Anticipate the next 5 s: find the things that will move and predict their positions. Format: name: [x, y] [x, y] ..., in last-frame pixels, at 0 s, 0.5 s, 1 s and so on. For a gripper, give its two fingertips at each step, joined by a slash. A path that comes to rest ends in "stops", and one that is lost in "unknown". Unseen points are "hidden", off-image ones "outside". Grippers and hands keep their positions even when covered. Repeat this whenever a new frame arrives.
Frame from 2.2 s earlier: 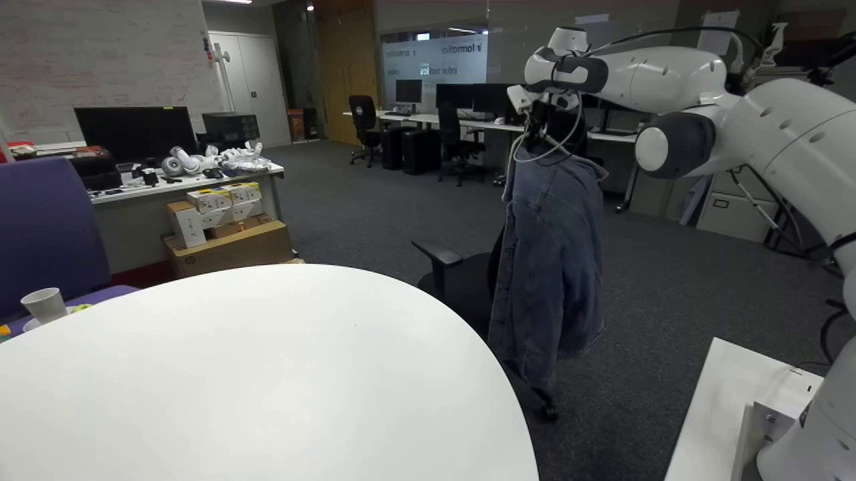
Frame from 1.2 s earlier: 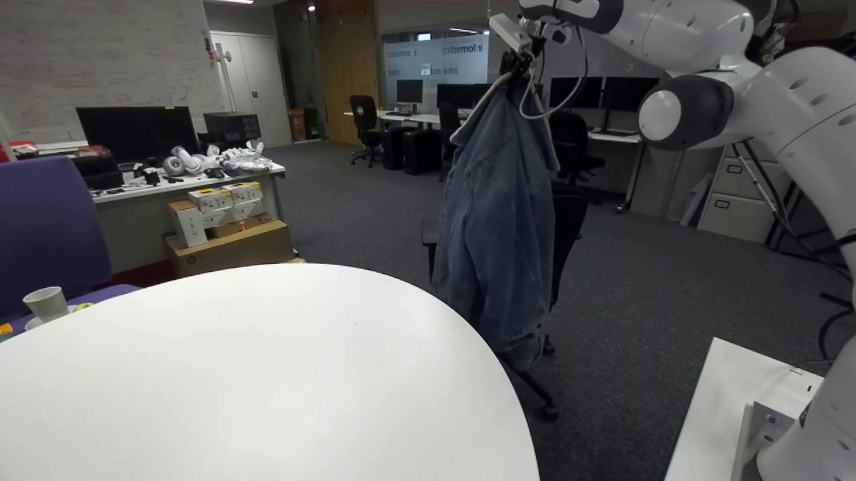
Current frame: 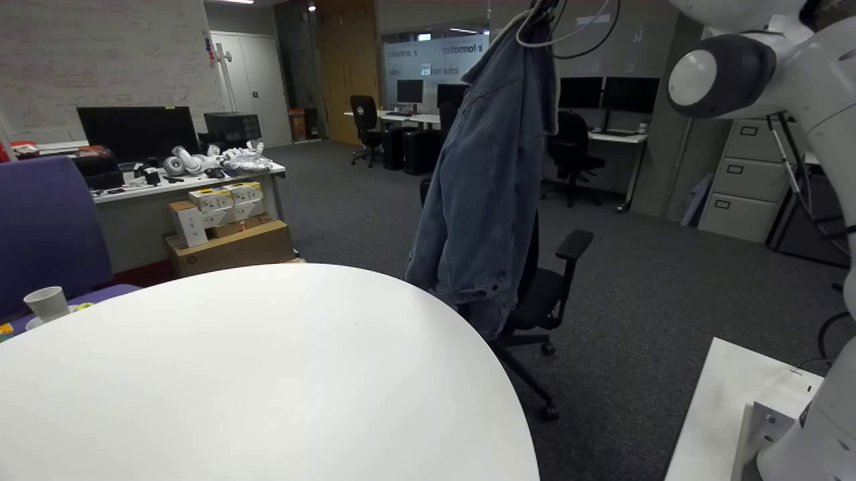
blue denim jacket: [486, 183] [511, 186] [555, 203] [572, 194] [590, 184] [595, 196] [593, 223] [588, 238] [577, 245] [553, 250] [514, 249]
gripper: [526, 36]/[526, 33] [556, 37]/[556, 35] [574, 53]/[575, 50] [564, 64]/[563, 61] [565, 62]/[563, 59] [549, 94]/[547, 92] [539, 128]/[536, 127] [546, 131]/[543, 130] [540, 132]/[537, 130] [526, 139]/[523, 137] [510, 140]/[507, 138]

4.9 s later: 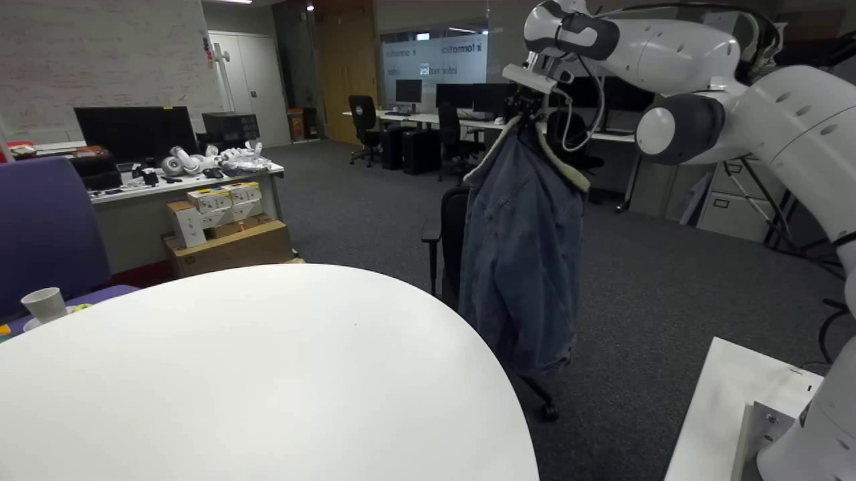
blue denim jacket: [523, 251] [490, 244] [479, 236] [482, 218] [478, 194] [476, 174] [493, 176] [495, 182] [472, 180] [461, 177] [479, 164]
gripper: [514, 139]/[511, 138] [499, 139]/[496, 137] [490, 127]/[487, 125] [483, 93]/[480, 91] [484, 46]/[481, 43] [500, 3]/outside outside [497, 6]/[495, 2] [464, 29]/[462, 25] [474, 20]/[472, 16] outside

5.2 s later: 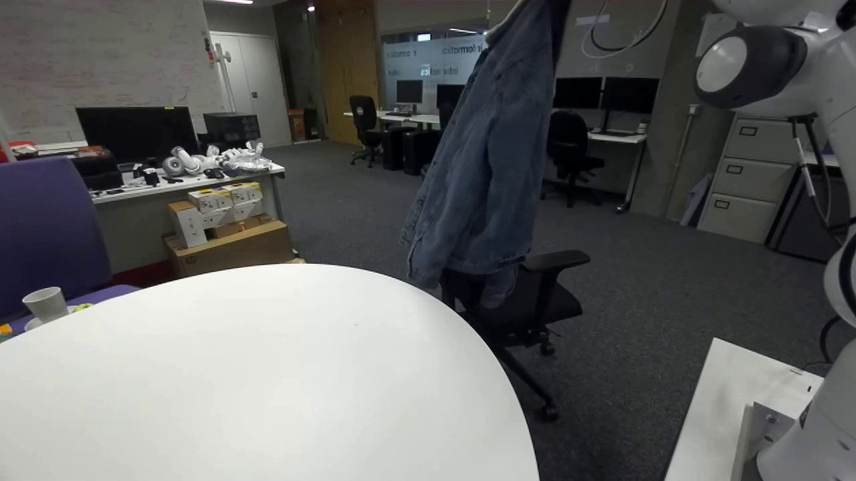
blue denim jacket: [486, 159] [516, 173] [547, 187] [546, 193] [542, 200] [539, 206] [537, 213] [535, 228] [530, 253] [525, 274] [524, 274]
gripper: outside [566, 17]/[566, 13] [545, 43]/[544, 40] [517, 57]/[516, 53] [514, 62]/[512, 59] [512, 70]/[511, 67] [512, 81]/[508, 74] [515, 99]/[504, 79] [512, 101]/[496, 78] [517, 90]/[503, 69] [518, 95]/[502, 75]

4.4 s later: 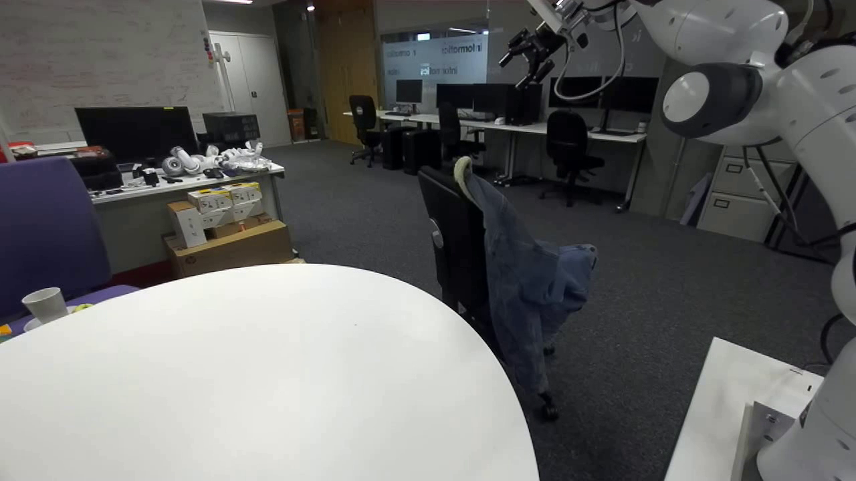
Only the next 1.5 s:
gripper: [517, 89]/[502, 67] [520, 94]/[504, 74] [513, 103]/[491, 86] [517, 108]/[491, 93]

